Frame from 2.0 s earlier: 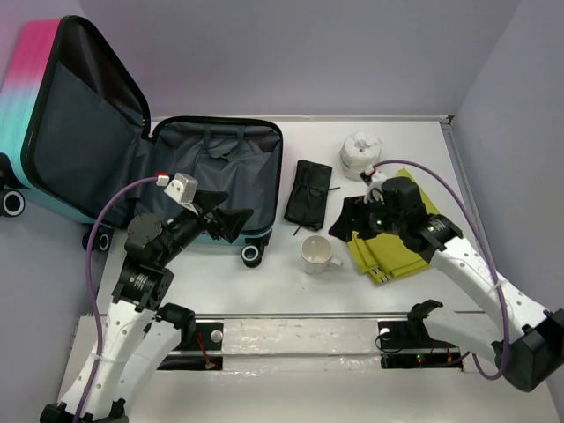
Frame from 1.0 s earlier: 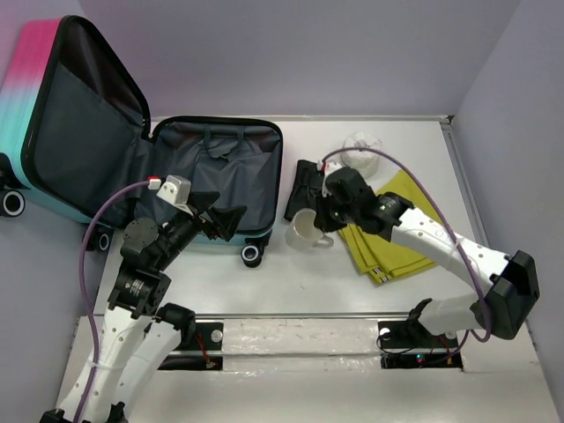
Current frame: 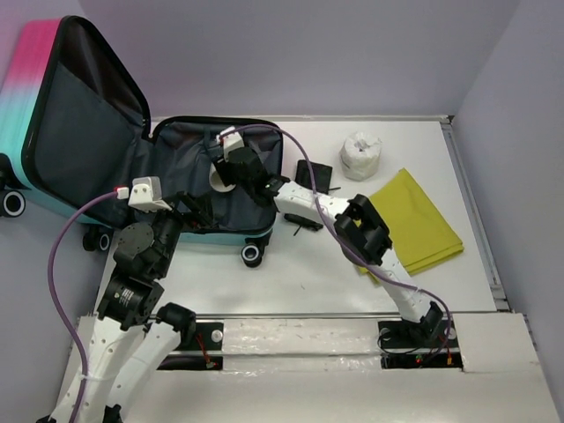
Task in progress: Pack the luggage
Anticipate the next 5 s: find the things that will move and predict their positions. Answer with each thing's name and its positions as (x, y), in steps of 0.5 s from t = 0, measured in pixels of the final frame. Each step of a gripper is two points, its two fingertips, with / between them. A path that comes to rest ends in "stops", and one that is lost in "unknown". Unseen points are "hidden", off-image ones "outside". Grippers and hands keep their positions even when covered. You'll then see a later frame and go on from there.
white mug: (224, 175) (216, 179) (211, 181) stops
black pouch: (308, 195) (308, 195) (305, 190) (290, 167) (259, 152) (240, 160) stops
white wrapped paper roll: (360, 156) (360, 156) (360, 156) (360, 156) (360, 156) (360, 156) (354, 153) (311, 145) (215, 167) (170, 178) (170, 178)
robot's left gripper: (180, 192)/(212, 189) (184, 192)/(216, 190) (187, 192)/(218, 191) (187, 192)/(219, 191) (184, 191)/(216, 190) (185, 191)/(217, 191) (186, 191)/(217, 191) (184, 191)/(216, 190) (180, 191)/(211, 190) (202, 191)/(230, 194) (226, 199)/(253, 207)
robot's right gripper: (225, 165)/(242, 156) (300, 144)/(322, 143) (310, 198)/(327, 200) (321, 188)/(323, 188) (224, 152)/(246, 150) (344, 133)/(371, 142) (362, 149)/(369, 152) (315, 129)/(319, 130) (236, 158)/(259, 159) (410, 191)/(430, 214) (441, 240)/(451, 270)

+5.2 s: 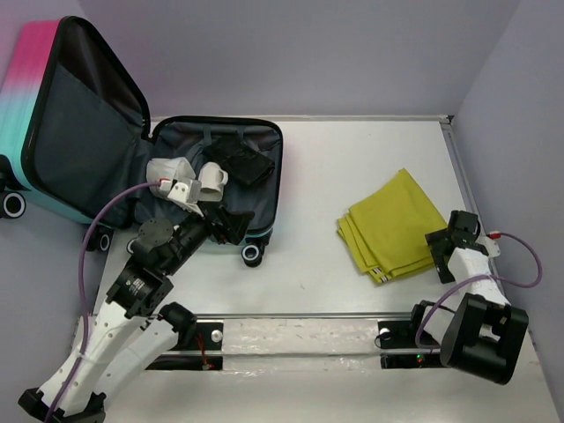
folded yellow cloth: (398, 229) (371, 209) (366, 207) (366, 208) (369, 211) (349, 198) (266, 148) (194, 170) stops
pink and teal suitcase: (130, 152) (130, 152) (130, 152) (130, 152) (130, 152) (130, 152) (130, 152) (130, 152) (130, 152) (131, 152) (147, 149)
robot's left gripper: (229, 202)/(256, 211) (267, 215)/(292, 225) (309, 204)/(337, 212) (313, 206)/(339, 213) (340, 214)/(342, 215) (336, 196)/(340, 196) (231, 141)/(235, 140) (143, 159)/(170, 143) (81, 226)/(105, 195) (66, 211)/(85, 191) (92, 188)/(94, 186)
robot's right gripper: (429, 244)/(438, 272) (407, 217)/(409, 221) (402, 213)/(404, 215) (401, 213)/(403, 216) (404, 211)/(406, 213) (388, 190)/(391, 191) (290, 135)/(293, 136) (236, 157)/(257, 158) (248, 150)/(265, 146) (263, 195)/(280, 189) (272, 196)/(274, 196)

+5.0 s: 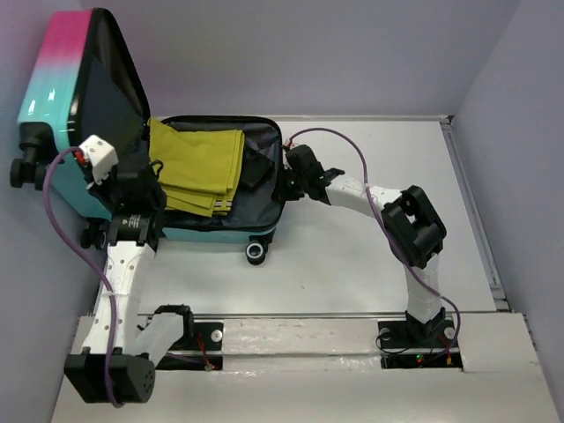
pink and teal suitcase: (146, 149) (206, 166) (248, 179) (265, 186) (262, 188) (265, 189) (282, 187) (304, 179) (300, 176) (282, 164) (276, 163)
robot's left gripper: (92, 188)/(94, 186) (213, 206)/(225, 207) (235, 131)/(280, 130) (182, 71)/(211, 60) (210, 97)/(231, 92) (172, 146)/(193, 136) (196, 216)/(218, 204) (201, 191)/(224, 181) (191, 151)/(214, 137) (201, 172)/(222, 167) (255, 242)/(267, 240)
robot's right gripper: (272, 196)/(274, 196) (284, 195)/(287, 196) (325, 198)/(344, 199) (334, 186)/(334, 186) (323, 248)/(323, 248) (326, 213)/(327, 213) (320, 113)/(343, 115) (367, 173)/(368, 173) (382, 196)/(382, 196) (349, 159)/(360, 161) (340, 233)/(347, 232)

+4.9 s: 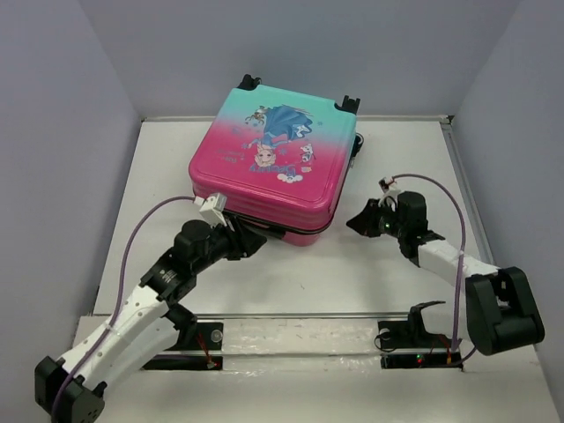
robot's left gripper: (253, 237)/(265, 236) (262, 236)/(275, 234) (265, 230)/(278, 228) (268, 218)/(282, 216) (283, 219)/(298, 218) (192, 140)/(220, 130) (197, 143)/(220, 133) (207, 146)/(233, 141) (210, 158)/(236, 155) (201, 156)/(230, 152) (195, 154)/(225, 148)
robot's right gripper: (345, 221)/(348, 221) (327, 221)/(335, 215) (326, 215)/(327, 214) (323, 227)/(323, 227) (307, 241)/(307, 241) (282, 230)/(282, 230) (283, 232)/(284, 232) (232, 217)/(232, 216) (233, 258)/(252, 238) (336, 161)/(363, 165) (328, 155)/(352, 161)

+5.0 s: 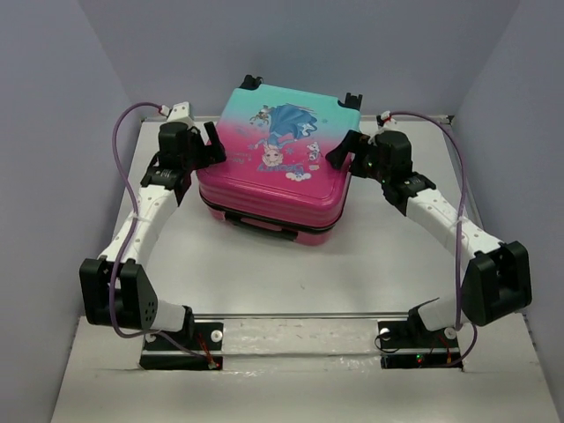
pink and teal suitcase: (280, 162) (292, 157) (293, 161) (291, 163) (290, 165) (290, 165) (289, 165) (294, 162) stops
robot's left gripper: (196, 154)/(225, 148) (225, 169)/(251, 164) (265, 209)/(292, 210) (225, 159)/(255, 155) (238, 230)/(254, 228) (252, 230)/(266, 228) (266, 236)/(279, 235) (293, 231)/(305, 231) (210, 151)/(238, 144) (196, 145)/(216, 130) (206, 134)/(214, 124)
robot's right gripper: (328, 155)/(352, 161) (330, 129)/(352, 132) (315, 107)/(335, 106) (304, 102)/(324, 96) (324, 248)/(329, 244) (314, 235)/(322, 229) (312, 234)/(312, 234) (299, 247)/(299, 247) (276, 237)/(277, 237) stops

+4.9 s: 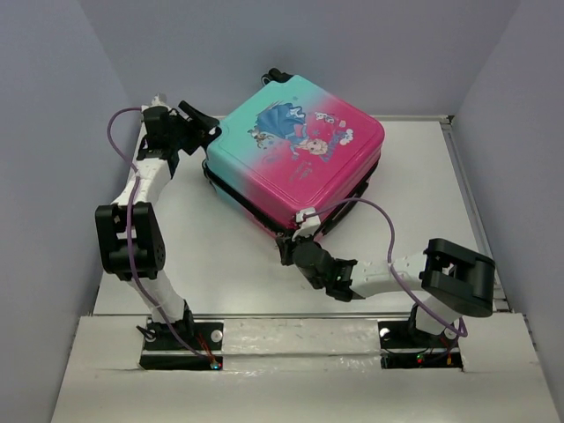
pink and teal suitcase: (293, 159) (289, 162) (288, 165) (306, 157) (325, 150) (339, 144) (339, 155) (339, 157) (339, 158) (340, 159) (324, 155)
robot's left gripper: (206, 136)/(218, 120) (199, 148)/(206, 137) (203, 196)/(212, 186) (220, 213)/(230, 205) (289, 204)/(305, 201) (320, 209)/(336, 208) (224, 142)/(256, 139) (216, 158)/(244, 161) (229, 146)/(256, 154) (237, 144)/(256, 151) (228, 159)/(248, 164)
robot's right gripper: (275, 238)/(276, 238) (276, 237)/(276, 237) (282, 237)/(282, 236) (260, 242)/(260, 241) (308, 229)/(309, 229) (300, 213)/(301, 213) (319, 238)/(319, 238) (316, 242)/(316, 241) (312, 243)/(313, 243) (311, 243)/(312, 243) (319, 227)/(320, 226)

